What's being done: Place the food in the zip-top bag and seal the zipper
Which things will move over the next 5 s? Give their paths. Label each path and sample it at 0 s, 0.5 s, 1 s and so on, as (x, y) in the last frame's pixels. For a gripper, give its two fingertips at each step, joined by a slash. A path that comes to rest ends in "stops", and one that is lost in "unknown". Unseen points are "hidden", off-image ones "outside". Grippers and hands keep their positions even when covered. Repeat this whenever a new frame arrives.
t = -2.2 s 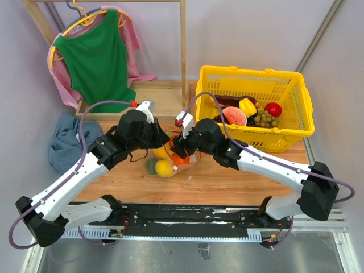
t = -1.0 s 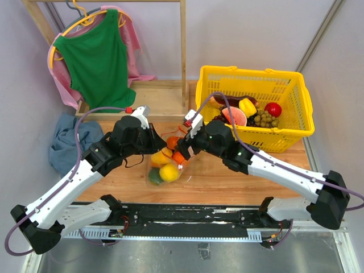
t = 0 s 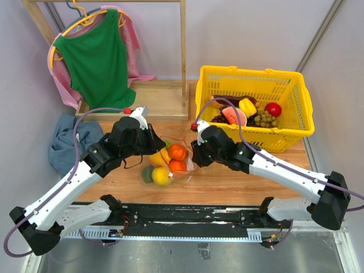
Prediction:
clear zip-top bag of toy food with orange zipper: (169, 161) (180, 150) (179, 147) (179, 146) (179, 147) (178, 148) stops
robot's left gripper: (165, 144)/(165, 144) (166, 145)/(166, 145) (169, 148)/(170, 148) (179, 145)/(179, 145) (173, 143)/(173, 143) (170, 143)/(171, 143) (169, 142)/(169, 142) (167, 142)/(167, 142) (166, 142)/(166, 142) (154, 136)/(160, 133) (148, 123)/(156, 120)
robot's right gripper: (193, 159)/(197, 157) (186, 133)/(186, 133) (186, 136)/(186, 135) (172, 130)/(172, 129) (179, 130)/(180, 130) (176, 130)/(176, 129) (182, 138)/(192, 131) (187, 165)/(197, 155) (188, 155)/(189, 154) (192, 149)/(192, 148) (193, 149)/(193, 148)

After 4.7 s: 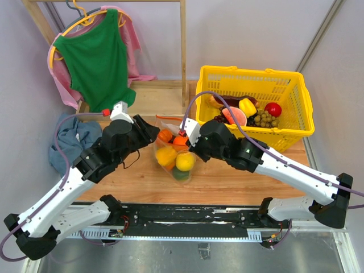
clear zip-top bag of toy food with orange zipper: (176, 149) (178, 150) (180, 152) (180, 155) (181, 156) (182, 156) (181, 156) (181, 157) (181, 157) (181, 159) (181, 160)
robot's left gripper: (151, 131)/(159, 128) (150, 123)/(156, 121) (151, 125)/(152, 125) (138, 129)/(147, 128) (163, 133)/(173, 141) (181, 147)/(188, 157) (187, 156)/(188, 157) (187, 156)/(187, 156) (187, 156)/(187, 157) (184, 146)/(187, 152) (191, 142)/(196, 154)
robot's right gripper: (192, 149)/(193, 148) (193, 149)/(194, 148) (196, 149)/(197, 148) (195, 149)/(195, 148) (195, 150)/(195, 149) (193, 152)/(194, 151) (194, 156)/(195, 152) (195, 161)/(197, 150) (191, 154)/(192, 149) stops

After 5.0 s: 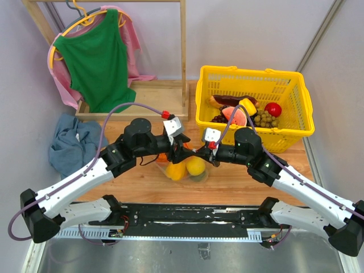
robot's left gripper: (191, 141)/(195, 153) (195, 152)/(195, 154) (191, 152)/(191, 152) (192, 154)/(192, 154) (192, 152)/(192, 153) (192, 151)/(193, 155) (191, 151)/(191, 152) (190, 152)/(190, 153) (191, 154)/(191, 155) (190, 149)/(192, 153) (190, 149)/(191, 151)

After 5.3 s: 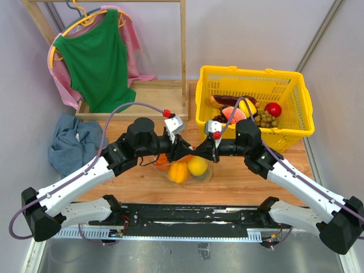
robot's right gripper: (191, 153)/(191, 152) (192, 151)/(192, 151) (192, 153)/(193, 149) (190, 154)/(190, 152) (190, 153)/(190, 153) (191, 151)/(191, 151) (194, 149)/(194, 149) (194, 150)/(195, 145) (191, 151)/(191, 147) (191, 153)/(191, 152) (195, 146)/(195, 145)

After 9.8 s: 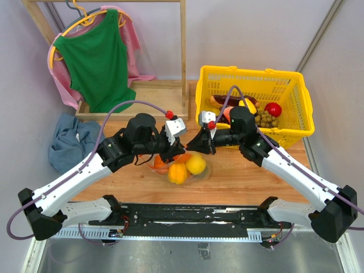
clear zip-top bag of toy food with orange zipper: (179, 163) (177, 163) (176, 163) (176, 164) (178, 164) (182, 162) (189, 158) (199, 156) (199, 155) (191, 155) (163, 142)
robot's left gripper: (185, 150)/(185, 151) (185, 147)/(186, 148) (182, 149)/(183, 150) (185, 150)/(185, 151) (184, 149)/(185, 149) (181, 149)/(181, 150) (178, 150)/(178, 151) (174, 152)/(174, 153) (169, 152)/(170, 152) (163, 151)/(164, 152) (143, 125)/(144, 126)
robot's right gripper: (186, 148)/(186, 146) (191, 145)/(191, 144) (193, 145)/(194, 142) (186, 149)/(186, 144) (190, 145)/(191, 144) (201, 139)/(201, 139) (215, 133)/(215, 133) (230, 134)/(231, 133) (236, 133)/(236, 133) (231, 133)/(231, 132) (229, 132)/(246, 123)

